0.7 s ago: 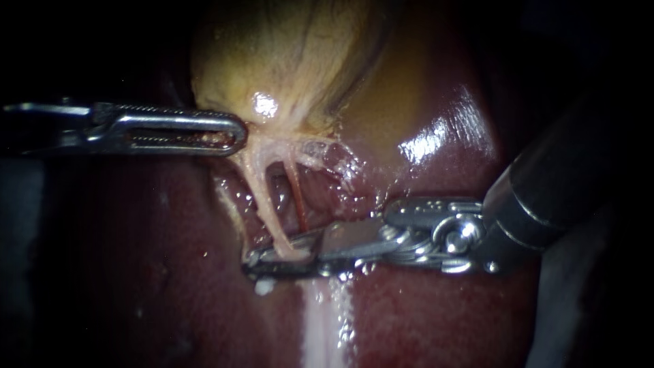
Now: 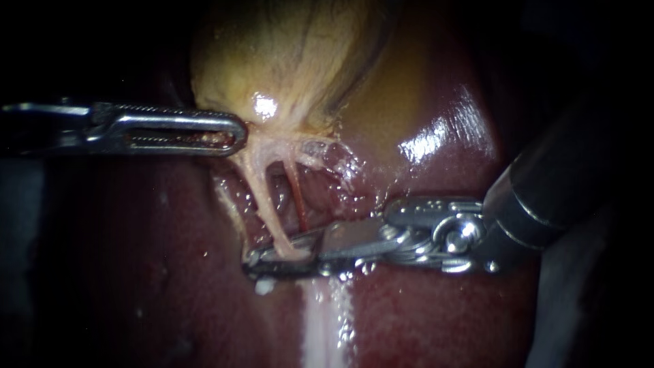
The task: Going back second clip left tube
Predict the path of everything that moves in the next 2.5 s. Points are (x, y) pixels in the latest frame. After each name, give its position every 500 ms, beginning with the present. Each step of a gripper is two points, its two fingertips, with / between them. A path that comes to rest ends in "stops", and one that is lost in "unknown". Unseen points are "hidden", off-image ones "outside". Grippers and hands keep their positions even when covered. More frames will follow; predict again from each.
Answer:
white surgical clip: (282, 269) (282, 258) stops
right gripper: (248, 257)/(247, 273) (256, 242)/(254, 275) (264, 231)/(262, 275) (309, 215)/(311, 267) (354, 198)/(360, 258) (381, 188)/(389, 254)

